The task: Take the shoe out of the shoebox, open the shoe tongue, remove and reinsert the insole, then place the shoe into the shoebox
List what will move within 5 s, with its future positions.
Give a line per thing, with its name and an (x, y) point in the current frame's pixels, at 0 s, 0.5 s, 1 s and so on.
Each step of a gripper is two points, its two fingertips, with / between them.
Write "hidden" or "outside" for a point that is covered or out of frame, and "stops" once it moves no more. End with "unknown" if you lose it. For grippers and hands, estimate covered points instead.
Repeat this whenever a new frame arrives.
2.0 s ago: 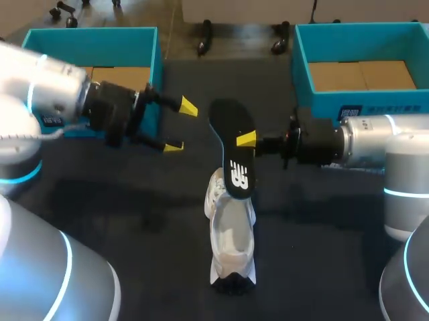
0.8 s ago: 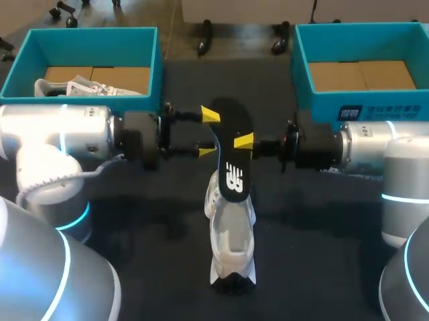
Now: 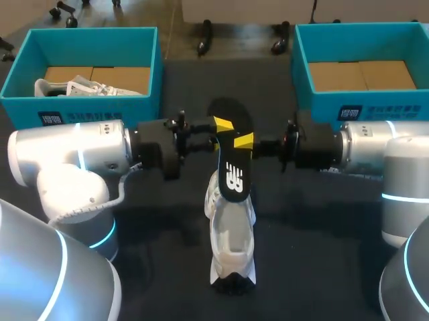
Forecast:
black insole with white logo: (233, 148) (233, 148) (224, 153) (216, 158) (205, 169) (196, 192) (191, 206) (197, 215) (199, 223) (196, 230) (195, 237)
robot's left gripper: (232, 127)/(231, 137) (235, 127)/(234, 134) (236, 130)/(236, 133) (228, 136)/(228, 138) (211, 152)/(210, 155) (205, 177)/(204, 180) (208, 193)/(207, 196) (215, 197)/(214, 200) (221, 208)/(220, 211) (218, 222)/(218, 225) (219, 230)/(219, 234)
robot's right gripper: (234, 145)/(234, 146) (234, 145)/(234, 146) (234, 145)/(234, 147) (245, 142)/(246, 159) (258, 138)/(259, 158) (272, 139)/(281, 153) (285, 158)/(291, 157) (295, 166)/(298, 155) (305, 184)/(307, 163) (294, 212)/(297, 183) (280, 245)/(280, 212)

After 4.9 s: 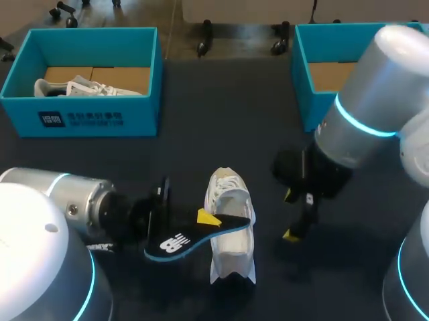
black insole with white logo: (194, 235) (196, 243) (190, 254) (184, 254) (192, 250) (198, 246) (202, 245) (205, 245) (208, 244) (210, 243) (212, 243)
robot's left gripper: (220, 226)/(219, 229) (221, 231)/(220, 235) (216, 244)/(216, 248) (208, 246)/(208, 249) (216, 241)/(215, 244) (221, 237)/(221, 241) (223, 240)/(223, 244) (224, 240)/(223, 243) (223, 241)/(223, 244) (229, 238)/(228, 241) (229, 237)/(229, 240)
robot's right gripper: (288, 238)/(289, 205) (275, 247)/(275, 214) (262, 268)/(262, 233) (260, 272)/(260, 236) (258, 272)/(258, 236) (259, 264)/(261, 229) (263, 261)/(265, 226) stops

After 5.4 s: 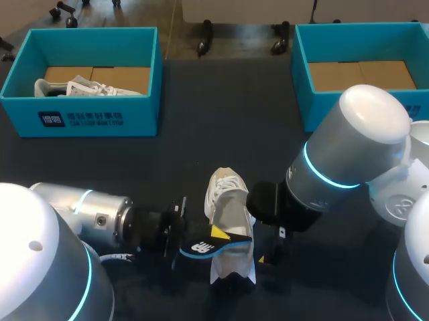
black insole with white logo: (214, 243) (220, 243) (227, 243) (229, 242) (231, 241) (233, 240) (233, 246) (234, 243) (232, 239) (234, 237) (236, 236)
robot's left gripper: (229, 240)/(229, 243) (233, 239)/(232, 242) (233, 238)/(233, 241) (236, 236)/(235, 239) (236, 235)/(235, 237) (238, 236)/(238, 239) (240, 234)/(238, 246) (241, 237)/(240, 247) (240, 240)/(239, 242) (239, 234)/(239, 237) (245, 232)/(244, 241)

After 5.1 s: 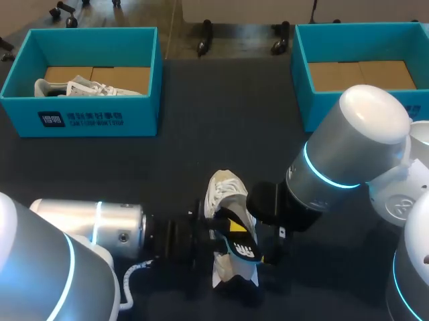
robot's left gripper: (245, 231)/(244, 242) (246, 238)/(245, 247) (246, 241)/(245, 243) (244, 236)/(243, 239) (245, 238)/(245, 241) (242, 239)/(241, 241) (244, 238)/(244, 241) (245, 235)/(243, 247) (242, 241)/(242, 243) (240, 235)/(240, 237) (244, 230)/(241, 245)

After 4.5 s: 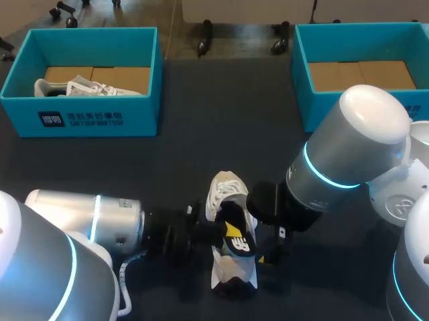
robot's left gripper: (240, 235)/(240, 237) (244, 230)/(241, 245) (239, 239)/(238, 242) (240, 236)/(239, 238) (246, 231)/(242, 245) (240, 239)/(239, 241) (247, 237)/(246, 240) (242, 227)/(236, 247) (234, 229)/(230, 244) (234, 234)/(233, 237) (247, 234)/(245, 240)

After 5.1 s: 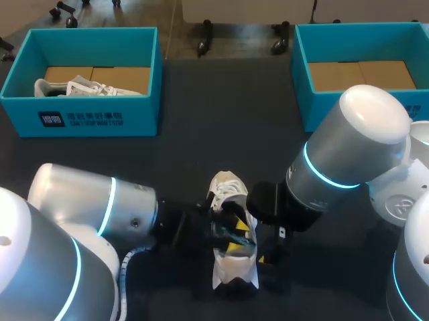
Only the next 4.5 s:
robot's left gripper: (248, 231)/(243, 242) (238, 237)/(236, 244) (238, 237)/(237, 239) (248, 231)/(242, 244) (243, 220)/(228, 250) (229, 222)/(211, 247) (226, 221)/(205, 242) (229, 219)/(207, 237) (230, 205)/(212, 215) (216, 207)/(216, 207)
robot's right gripper: (264, 261)/(266, 226) (264, 261)/(266, 226) (264, 261)/(266, 226) (264, 261)/(266, 226) (264, 261)/(266, 226) (264, 261)/(266, 226) (273, 255)/(273, 220) (303, 236)/(302, 203) (319, 237)/(317, 203) (332, 234)/(330, 201)

